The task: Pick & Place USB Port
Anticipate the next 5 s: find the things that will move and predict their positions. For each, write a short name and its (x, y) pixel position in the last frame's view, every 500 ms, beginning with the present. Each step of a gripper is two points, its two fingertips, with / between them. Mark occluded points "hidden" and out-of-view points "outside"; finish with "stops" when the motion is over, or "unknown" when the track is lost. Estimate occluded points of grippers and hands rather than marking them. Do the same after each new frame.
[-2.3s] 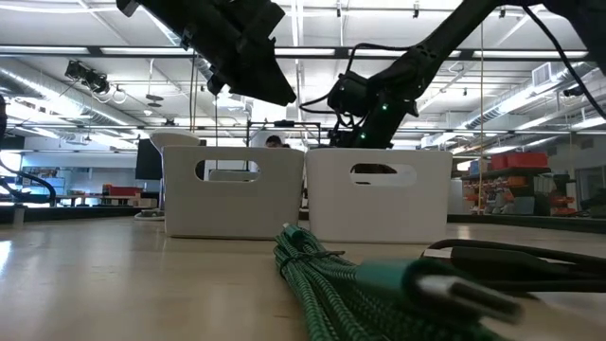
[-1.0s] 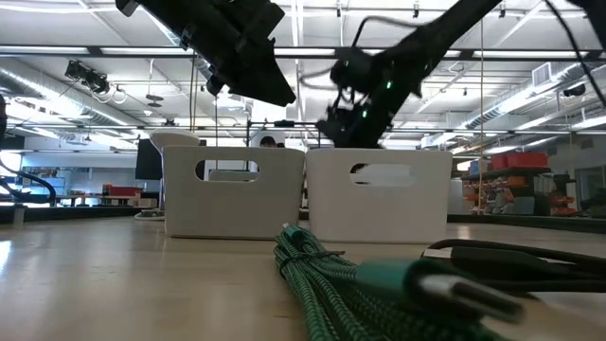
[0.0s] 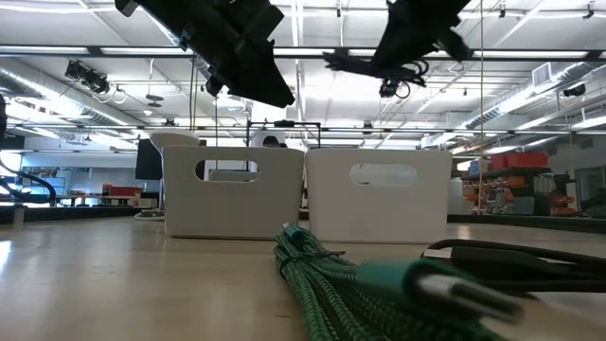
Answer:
dark purple bundled cable: (375, 67) (384, 63) (391, 106) hidden hidden hidden hidden hidden hidden hidden hidden
green braided USB cable: (381, 292) (381, 292) (381, 292) (381, 292) (381, 292) (381, 292) (381, 292) (381, 292) (381, 292) (381, 292) (395, 293)
robot's left gripper: (287, 105)/(293, 102) (287, 105)/(293, 102) (288, 105)/(294, 102) (288, 105)/(294, 102) (288, 105)/(294, 102) (292, 104)/(297, 99) (261, 35)/(249, 21) (285, 77)/(269, 67) (318, 149)/(291, 155) (329, 164)/(295, 177) (325, 230)/(288, 248)
robot's right gripper: (371, 73)/(372, 73) (380, 62)/(381, 62) (381, 107)/(381, 107) (381, 123)/(382, 124) (377, 121)/(384, 128) (373, 127)/(379, 133) (365, 125)/(371, 128) (364, 103)/(369, 106) (367, 110)/(372, 113) stops

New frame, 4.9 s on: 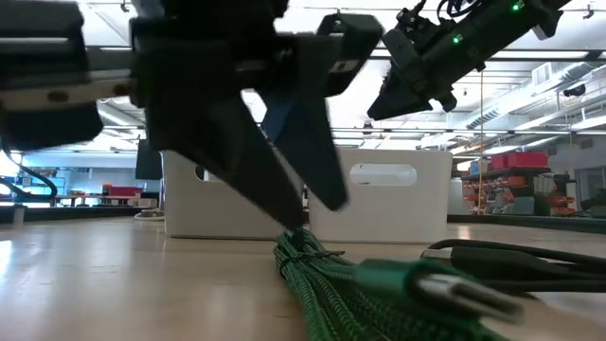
green braided USB cable: (381, 292) (453, 299) (448, 278) (431, 186) (392, 61) (348, 42) (305, 23) (311, 14) (327, 13) (336, 27) (349, 49)
robot's left gripper: (331, 214)/(295, 231) (335, 271)/(297, 293) (340, 296)/(324, 307) (311, 262)/(307, 263) outside outside (280, 11)/(280, 10) (321, 23)/(321, 22) (333, 9)/(334, 8) (334, 13)/(334, 11) (334, 14)/(335, 9)
robot's right gripper: (369, 114)/(374, 117) (370, 115)/(374, 117) (370, 116)/(375, 118) (371, 118)/(376, 120) (372, 122)/(376, 123) (360, 105)/(364, 107) (341, 12)/(342, 19) outside outside/(343, 2) outside outside

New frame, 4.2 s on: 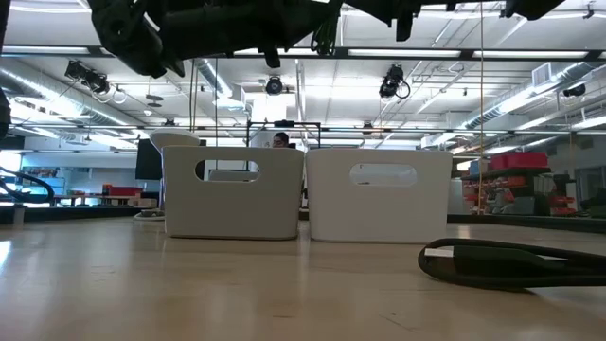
green braided USB cable: (328, 13) (341, 36) (355, 58) (367, 91) (378, 140) hidden hidden hidden hidden hidden hidden
robot's left gripper: (334, 11)/(334, 10) (334, 14)/(335, 10) (333, 14)/(334, 10) (330, 25)/(332, 23) (331, 29)/(333, 27) (331, 31)/(333, 29) (331, 31)/(333, 29) (333, 36)/(335, 33) (335, 32)/(336, 29) stops
robot's right gripper: outside outside (360, 12)/(360, 12) (357, 78)/(357, 78) (371, 132)/(371, 132) (390, 163)/(394, 167) (374, 142)/(381, 154) (437, 26)/(424, 58) outside outside outside

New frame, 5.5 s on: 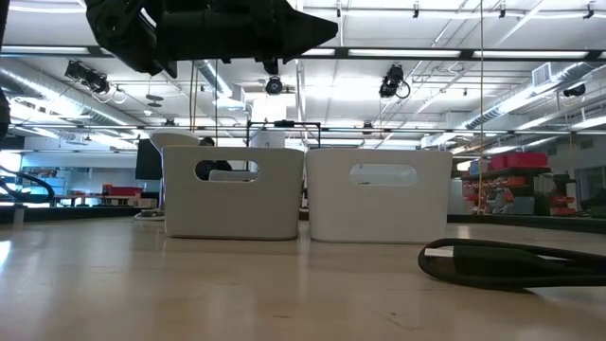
magenta bundled cable: hidden hidden (530, 31) (481, 60) (419, 96) (369, 124) hidden hidden hidden hidden hidden
robot's left gripper: (337, 32)/(338, 28) (337, 36)/(338, 32) (337, 38)/(338, 36) (337, 38)/(338, 35) (337, 38)/(338, 35) (337, 37)/(338, 34) (337, 38)/(338, 35) (337, 40)/(338, 37) (337, 46)/(338, 43) stops
robot's right gripper: outside outside (600, 40)/(599, 41) (418, 71)/(418, 72) (374, 90)/(374, 91) (364, 130)/(364, 130) (357, 150)/(361, 156) (351, 131)/(357, 144) (429, 19)/(420, 47) outside outside

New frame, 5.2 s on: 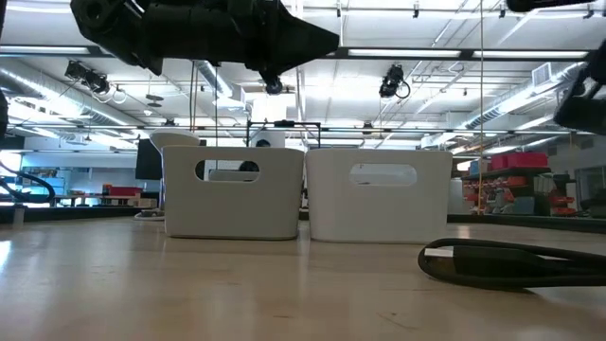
black USB cable: (519, 265) (520, 267) (520, 268) hidden hidden hidden hidden hidden (376, 1) (370, 2) (364, 5)
robot's left gripper: (339, 45)/(340, 41) (338, 33)/(338, 28) (337, 35)/(337, 30) (337, 35)/(337, 30) (337, 35)/(337, 30) (339, 4)/outside outside outside outside outside outside
robot's right gripper: outside (587, 214)/(566, 227) (569, 224)/(551, 235) (578, 298)/(575, 298) (522, 118)/(522, 118) outside outside outside outside outside outside

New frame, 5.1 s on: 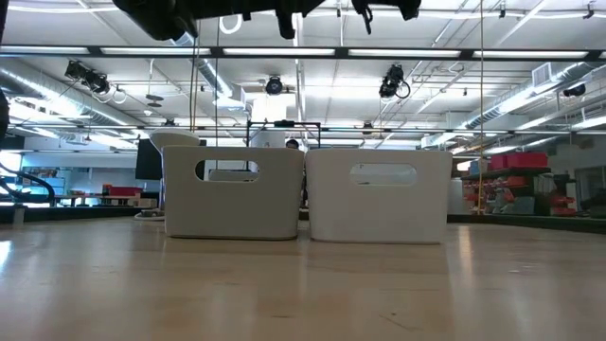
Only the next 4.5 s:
black USB cable: (363, 6) (309, 59) (248, 117) (227, 156) hidden hidden hidden hidden hidden hidden
robot's left gripper: outside (323, 39)/(323, 38) (263, 109)/(264, 109) (242, 147)/(243, 146) (240, 154)/(251, 148) (262, 114)/(269, 117) (237, 69)/(240, 70) (202, 67)/(201, 65) (185, 101)/(181, 99) (184, 108)/(181, 106)
robot's right gripper: outside (380, 58)/(382, 62) (388, 75)/(390, 77) (388, 75)/(390, 77) (388, 75)/(390, 77) (381, 68)/(384, 71) (400, 81)/(401, 84) (451, 51)/(446, 58) (460, 95)/(454, 102) (464, 113)/(457, 118)

